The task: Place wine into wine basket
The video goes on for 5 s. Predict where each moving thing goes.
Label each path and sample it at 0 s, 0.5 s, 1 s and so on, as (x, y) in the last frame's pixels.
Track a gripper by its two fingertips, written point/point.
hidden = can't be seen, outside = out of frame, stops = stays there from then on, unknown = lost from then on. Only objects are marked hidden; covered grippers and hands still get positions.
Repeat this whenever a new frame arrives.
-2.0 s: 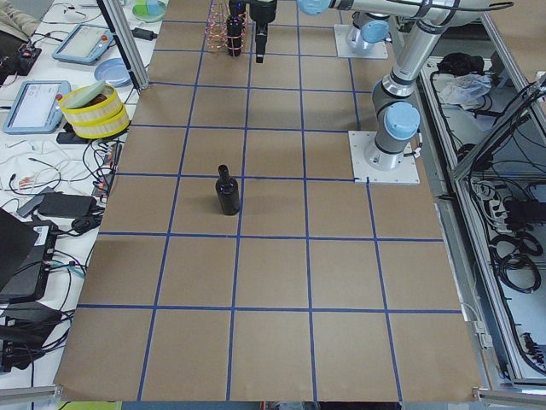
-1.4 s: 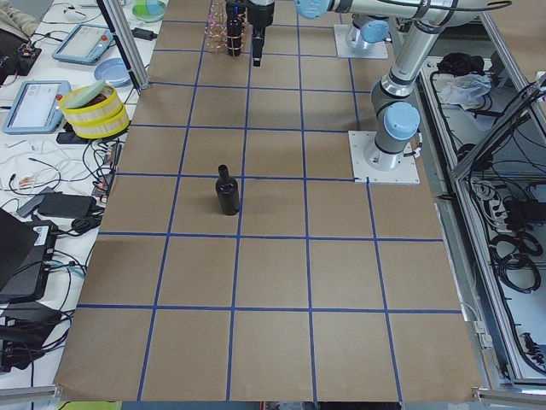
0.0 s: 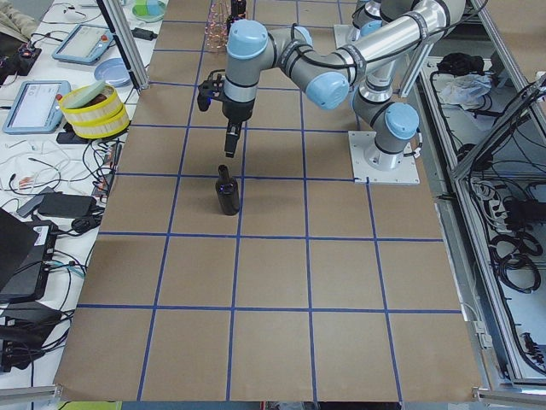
dark wine bottle: (228, 193) (228, 193) (228, 193) (227, 191) (226, 187) (225, 183) (241, 148) (257, 111) (275, 90) (288, 88) (290, 88)
robot's left gripper: (231, 153)/(236, 131) (220, 176)/(227, 154) (219, 186)/(225, 164) (220, 187)/(226, 167) (222, 182)/(224, 174) (221, 166)/(224, 158) (227, 113)/(230, 106) (254, 83)/(255, 77) (274, 66)/(276, 61) (285, 72)/(287, 67) (286, 72)/(288, 66)

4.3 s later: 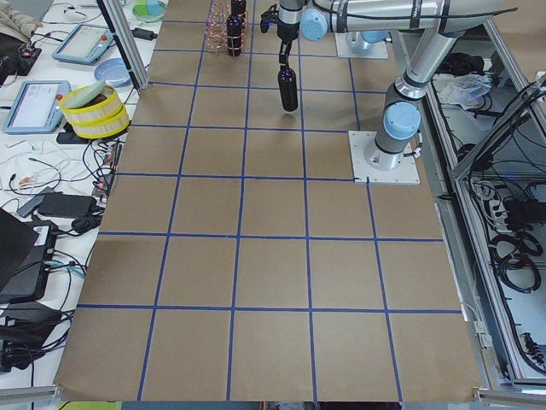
robot's left gripper: (283, 71)/(285, 66) (287, 71)/(288, 66) (284, 72)/(286, 67) (282, 72)/(284, 67) (282, 73)/(284, 68) (283, 75)/(284, 69) (284, 76)/(285, 70) (285, 76)/(286, 71) (284, 78)/(286, 68) (282, 77)/(285, 66) (269, 68)/(271, 52)

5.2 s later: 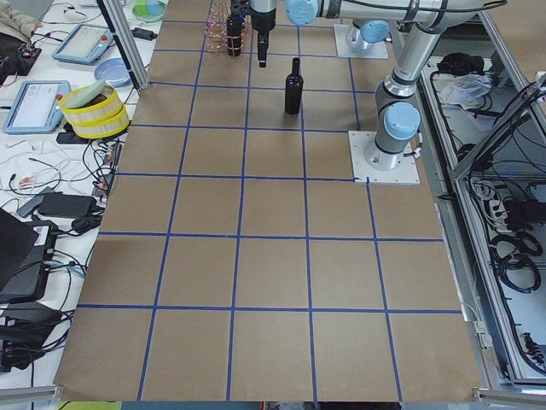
robot's left gripper: (264, 67)/(265, 50) (257, 85)/(258, 65) (260, 102)/(259, 81) (263, 102)/(262, 82) (265, 100)/(264, 80) (265, 100)/(264, 80) (265, 99)/(264, 79) (265, 98)/(264, 78) (265, 91)/(265, 71) (265, 84)/(266, 65) (269, 59)/(267, 42)
robot's right gripper: outside outside (268, 24)/(273, 12) (286, 61)/(289, 46) (292, 72)/(294, 58) (292, 74)/(294, 61) (293, 73)/(294, 67) (293, 72)/(294, 67) (292, 66)/(294, 61) (279, 27)/(281, 23) outside

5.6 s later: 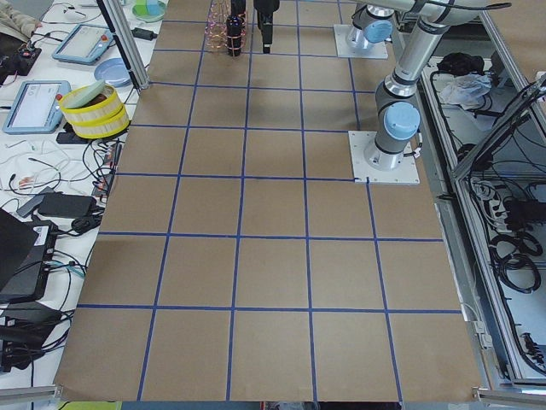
dark wine bottle: hidden (241, 3) (240, 3) (239, 6) (237, 13) (236, 19) stops

